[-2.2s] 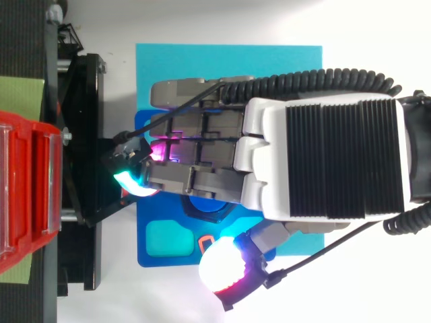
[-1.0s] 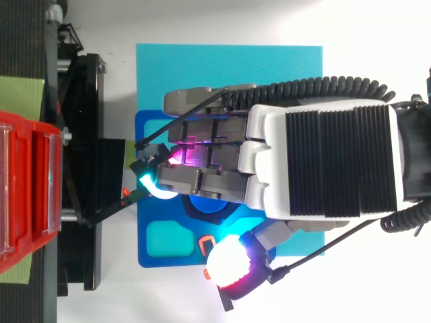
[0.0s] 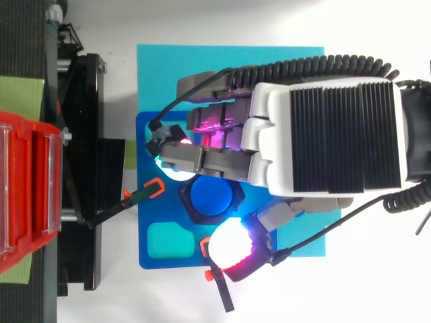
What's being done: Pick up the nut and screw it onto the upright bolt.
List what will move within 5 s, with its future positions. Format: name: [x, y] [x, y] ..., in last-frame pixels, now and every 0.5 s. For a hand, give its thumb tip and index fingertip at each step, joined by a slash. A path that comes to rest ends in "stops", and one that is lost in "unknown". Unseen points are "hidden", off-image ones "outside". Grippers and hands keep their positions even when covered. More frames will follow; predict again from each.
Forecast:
robot hand with glowing fingertips: [222, 245]/[177, 170] [225, 228]/[201, 161] [223, 226]/[193, 157] [218, 243]/[140, 153] [213, 272]/[135, 187] [215, 275]/[141, 192] [219, 273]/[151, 194] [219, 267]/[158, 190] [220, 257]/[169, 182] [222, 243]/[181, 168] [222, 234]/[181, 160]

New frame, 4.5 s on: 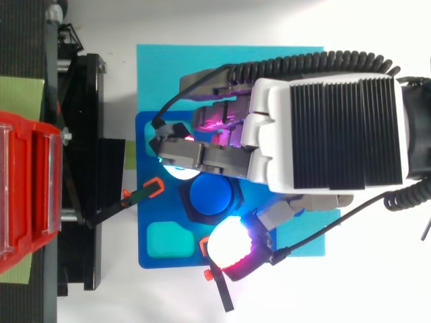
robot hand with glowing fingertips: [222, 244]/[181, 169] [222, 235]/[181, 160] [222, 226]/[182, 152] [217, 241]/[150, 160] [215, 269]/[139, 188] [219, 265]/[148, 186] [221, 258]/[154, 181] [223, 250]/[160, 175] [224, 247]/[168, 175] [226, 236]/[184, 164] [225, 231]/[177, 156]

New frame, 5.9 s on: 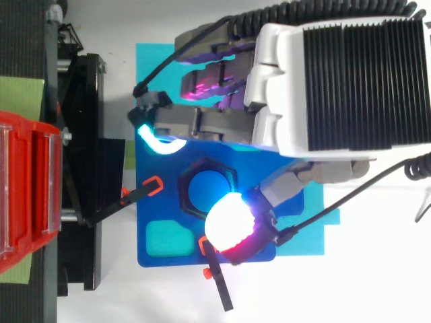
robot hand with glowing fingertips: [222, 223]/[161, 143] [208, 271]/[132, 185] [211, 274]/[133, 191] [222, 257]/[153, 181] [222, 248]/[158, 174] [222, 244]/[167, 172] [224, 233]/[175, 162] [227, 218]/[191, 152] [231, 203]/[220, 141] [232, 195]/[210, 129] [249, 192]/[206, 118]

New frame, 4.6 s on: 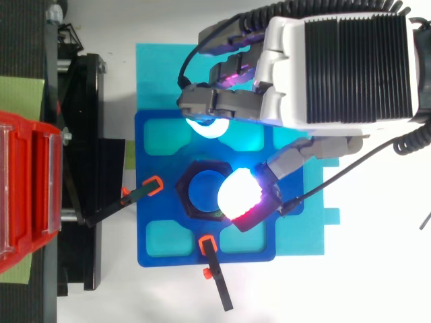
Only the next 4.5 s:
robot hand with glowing fingertips: [232, 194]/[208, 128] [251, 191]/[205, 116] [312, 157]/[265, 71] [359, 131]/[310, 36] [359, 108]/[338, 21] [358, 85]/[366, 6] [356, 74]/[375, 0] stops

